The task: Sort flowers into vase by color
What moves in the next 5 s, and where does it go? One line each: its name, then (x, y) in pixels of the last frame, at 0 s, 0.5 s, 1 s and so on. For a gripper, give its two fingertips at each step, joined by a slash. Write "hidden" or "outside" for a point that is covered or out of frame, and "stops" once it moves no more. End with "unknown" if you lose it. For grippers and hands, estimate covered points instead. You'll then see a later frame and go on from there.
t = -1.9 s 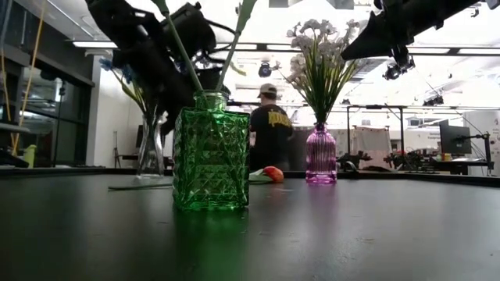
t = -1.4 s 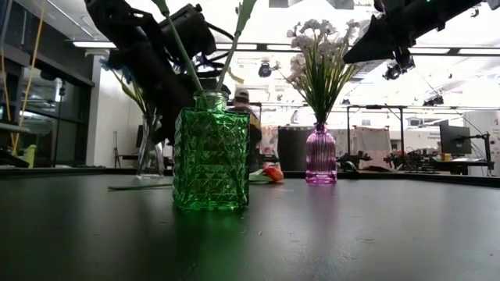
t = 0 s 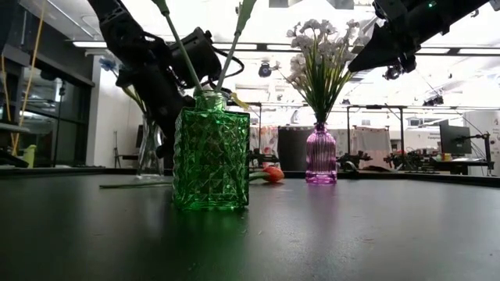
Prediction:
red-orange tulip: (207, 180) (200, 90) hidden hidden (191, 3) (224, 14) (243, 19) (245, 22) (249, 30) (249, 37) (249, 36)
left gripper: (203, 181)/(201, 179) (212, 89)/(209, 87) outside outside outside outside outside (262, 1)/(259, 0) (277, 5)/(274, 4) (279, 14)/(276, 13) (277, 13)/(274, 14)
right gripper: (348, 67)/(350, 71) (348, 69)/(351, 73) (344, 54)/(346, 58) (340, 39)/(341, 43) (349, 17)/(350, 23) (345, 23)/(346, 27) (345, 22)/(345, 27) (345, 22)/(345, 27) (344, 23)/(345, 27) (344, 23)/(345, 27) (340, 12)/(342, 17)

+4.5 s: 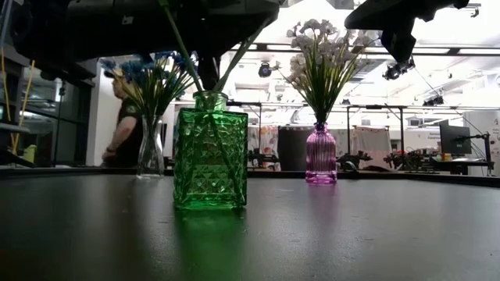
red-orange tulip: (249, 37) (249, 36) (245, 36) (238, 35) (233, 35) (227, 37) (217, 46) (212, 55) (210, 59) (209, 62) (209, 62)
square green glass vase: (210, 155) (220, 155) (227, 155) stops
right gripper: (344, 23)/(345, 27) (340, 12)/(342, 17) (338, 7)/(340, 11) (338, 7)/(339, 12) (337, 8)/(339, 12) (338, 5)/(339, 15) (338, 2)/(340, 18) (338, 1)/(340, 19) (338, 1)/(339, 19) (337, 1)/(339, 19) (334, 6)/(336, 16)

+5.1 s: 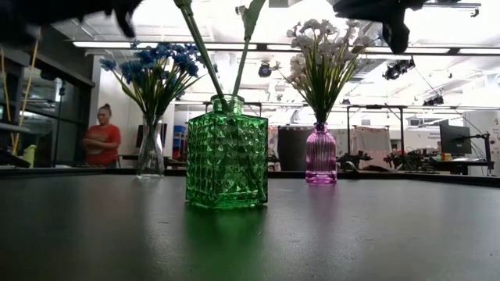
left gripper: outside (149, 20)/(150, 24) (152, 31)/(152, 36) (155, 42)/(155, 47) (150, 36)/(150, 40) (133, 16)/(133, 20) (122, 15)/(123, 20) (127, 50)/(127, 55) (129, 64)/(129, 69) stops
right gripper: (333, 7)/(335, 16) (369, 9)/(370, 13) (380, 30)/(381, 34) (391, 51)/(392, 55) (393, 72)/(394, 76) (393, 76)/(395, 80) (394, 77)/(395, 81) (394, 78)/(395, 82) (394, 79)/(395, 83) (395, 76)/(396, 79) (397, 70)/(398, 74)

